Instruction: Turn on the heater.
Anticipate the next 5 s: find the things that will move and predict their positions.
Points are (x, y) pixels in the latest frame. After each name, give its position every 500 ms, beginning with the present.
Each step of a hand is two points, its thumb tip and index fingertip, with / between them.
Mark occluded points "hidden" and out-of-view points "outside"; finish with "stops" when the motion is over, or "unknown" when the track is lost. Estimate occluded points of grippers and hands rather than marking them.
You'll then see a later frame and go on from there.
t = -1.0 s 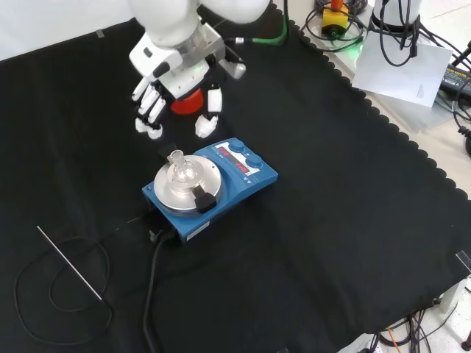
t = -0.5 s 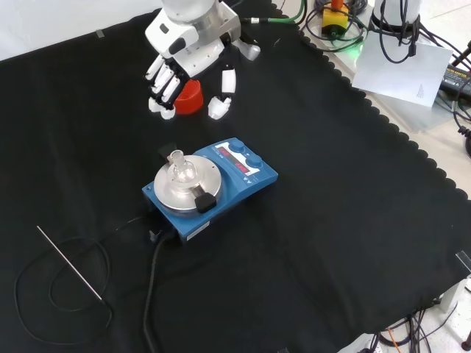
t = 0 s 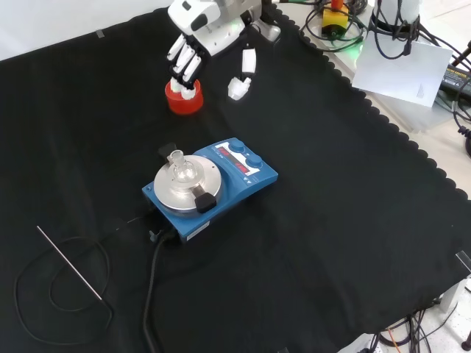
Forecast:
white five-fingered robot hand: (233, 96)/(188, 96) (238, 90)/(191, 90) (244, 78)/(197, 80) (263, 78)/(219, 85) (266, 77)/(227, 88) (269, 81)/(235, 97) (271, 86)/(239, 107) (280, 99)/(248, 126) (288, 112)/(258, 142) (288, 117)/(258, 149) (286, 119)/(256, 152)

